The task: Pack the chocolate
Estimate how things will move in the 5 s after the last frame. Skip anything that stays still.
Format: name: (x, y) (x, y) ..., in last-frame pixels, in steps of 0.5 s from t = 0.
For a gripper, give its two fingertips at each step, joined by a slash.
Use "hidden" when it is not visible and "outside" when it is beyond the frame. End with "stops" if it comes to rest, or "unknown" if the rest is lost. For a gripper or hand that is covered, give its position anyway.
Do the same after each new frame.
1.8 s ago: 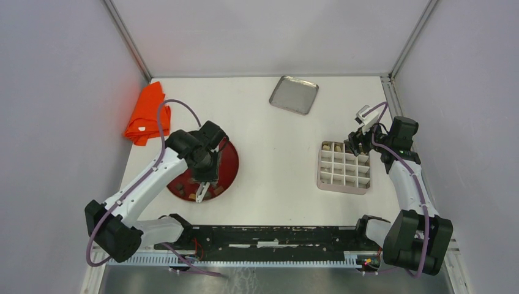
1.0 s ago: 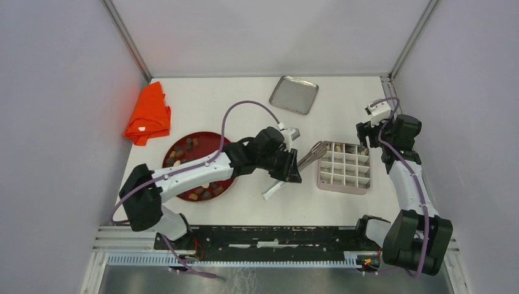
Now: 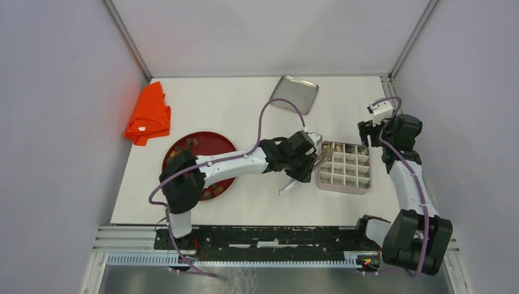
metal tongs: (305, 171) (303, 171) (303, 171) (302, 170) (295, 165) (288, 160) (285, 156) (289, 153) (291, 152) (290, 153) (242, 135)
robot's left gripper: (304, 177)/(309, 180) (302, 176)/(308, 179) (303, 176)/(308, 179) (301, 177)/(308, 180) (304, 175)/(310, 179) (298, 168)/(303, 170) (288, 161)/(292, 162) (292, 158)/(296, 159) (299, 159)/(303, 160) (292, 157)/(297, 158) (238, 131)/(243, 131)
robot's right gripper: (361, 133)/(380, 126) (361, 133)/(379, 126) (361, 133)/(379, 126) (361, 133)/(379, 126) (360, 133)/(379, 126) (354, 135)/(371, 126) (333, 139)/(345, 128) (312, 143)/(319, 141) (304, 144)/(309, 145) (303, 148)/(307, 143) (282, 156)/(288, 140)

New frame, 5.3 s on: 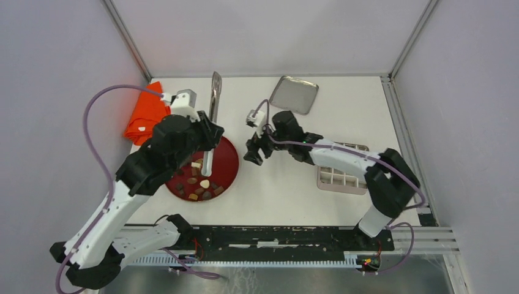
metal tongs: (212, 124) (191, 135) (194, 140) (203, 143) (225, 155) (232, 162) (237, 168) (235, 167) (233, 165) stops
round red plate: (202, 166) (202, 166) (216, 163) (236, 158) (258, 146) stops
brown chocolate piece: hidden hidden hidden (221, 156) (243, 145) hidden hidden hidden hidden (245, 145) (245, 145)
dark chocolate piece: hidden (205, 173) (220, 169) (241, 164) (262, 154) stops
robot's left gripper: (217, 128)/(222, 128) (194, 140)/(199, 139) (197, 144)/(202, 143) (209, 146)/(214, 146) (230, 159)/(234, 160) (239, 171)/(243, 172) (239, 177)/(244, 177) (230, 174)/(236, 174) stops
robot's right gripper: (244, 157)/(253, 142) (234, 161)/(240, 155) (238, 154)/(240, 153) (267, 140)/(268, 140) (291, 134)/(297, 130) (288, 128)/(298, 114) (306, 146)/(315, 128) (304, 150)/(311, 131) stops

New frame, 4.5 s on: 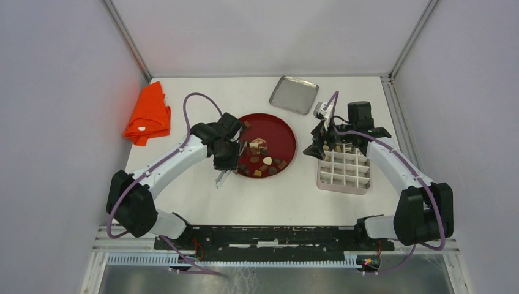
brown chocolate piece: (245, 145) (245, 145) (245, 145) (245, 145) (245, 145) (250, 143) (255, 141) stops
robot's left gripper: (229, 171)/(236, 172) (228, 171)/(236, 172) (229, 174)/(236, 174) (230, 174)/(236, 174) (229, 174)/(236, 174) (230, 172)/(237, 172) (235, 170)/(242, 170) (241, 169)/(247, 170) stops
robot's right gripper: (304, 151)/(311, 133) (304, 151)/(311, 133) (304, 152)/(311, 133) (304, 152)/(311, 133) (304, 152)/(310, 134) (304, 152)/(311, 134) (304, 152)/(312, 133) (336, 138)/(345, 122) (351, 141)/(350, 130) (352, 145)/(351, 138) (349, 145)/(349, 145)

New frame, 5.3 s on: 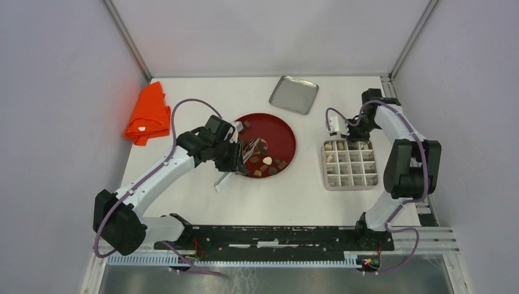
metal tongs: (237, 165) (237, 165) (239, 164) (245, 163) (262, 168) (291, 174) (297, 175) (298, 175) (298, 175) (298, 173) (269, 160)
square tin with dividers: (350, 165) (346, 152) (332, 165) (328, 172) stops
pale chocolate piece: (329, 158) (326, 143) (313, 156) (311, 162) stops
brown chocolate piece: (256, 142) (257, 142) (260, 140) (267, 140) (289, 146) (318, 154) (321, 157) (321, 159) (320, 162) stops
robot's left gripper: (239, 172)/(245, 172) (239, 171)/(245, 172) (241, 171)/(247, 171) (247, 171)/(253, 171) (264, 177)/(269, 179) (291, 182)/(296, 185) (296, 182)/(302, 184) (297, 182)/(303, 184) (296, 183)/(302, 186) (296, 182)/(302, 185) (272, 167)/(278, 169)
robot's right gripper: (351, 141)/(351, 141) (355, 121)/(355, 121) (339, 144)/(339, 144) (335, 154)/(336, 146) (339, 130)/(346, 119) (358, 139)/(367, 132) (358, 137)/(368, 130) (357, 137)/(367, 130) (357, 137)/(367, 130) (357, 138)/(367, 130) (353, 140)/(362, 133)

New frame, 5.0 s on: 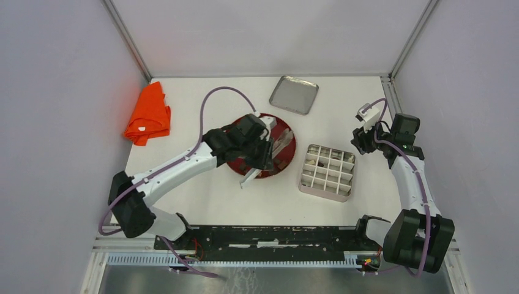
metal tongs: (266, 158) (245, 160) (245, 162) (246, 164) (247, 165) (248, 167) (251, 166) (251, 163) (251, 161) (259, 157) (277, 160)
dark chocolate piece: hidden (264, 153) (264, 153) (264, 153) (264, 153) (264, 153) (265, 151) (265, 148) (266, 145) (279, 137) (301, 139)
robot's left gripper: (266, 166)/(272, 167) (243, 166)/(250, 168) (242, 169)/(250, 171) (244, 171)/(252, 173) (244, 173)/(252, 174) (246, 176)/(254, 177) (249, 173)/(257, 175) (250, 171)/(257, 172) (251, 167)/(257, 169) (252, 167)/(258, 168) (287, 173)/(293, 174)

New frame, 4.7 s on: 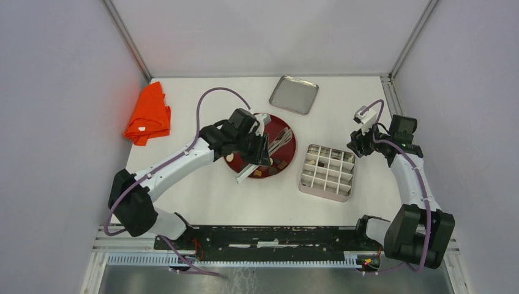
metal tongs: (264, 155) (288, 165) (312, 174) (310, 175) (310, 175) (306, 174) (280, 167) (254, 159) (245, 162) (240, 168) (237, 171)
dark chocolate piece: (287, 133) (312, 145) (338, 157) (334, 160) (334, 163) (334, 167) stops
robot's left gripper: (265, 164)/(270, 165) (301, 181)/(306, 184) (311, 182)/(316, 185) (308, 183)/(313, 185) (307, 183)/(313, 186) (308, 182)/(314, 186) (292, 175)/(298, 178) (251, 165)/(258, 167) (238, 167)/(246, 170) (233, 176)/(241, 179) (232, 176)/(240, 179)
robot's right gripper: (347, 145)/(356, 137) (357, 138)/(367, 132) (360, 135)/(371, 130) (360, 135)/(371, 130) (359, 135)/(371, 130) (359, 135)/(370, 130) (353, 139)/(364, 132) (347, 145)/(356, 138) stops

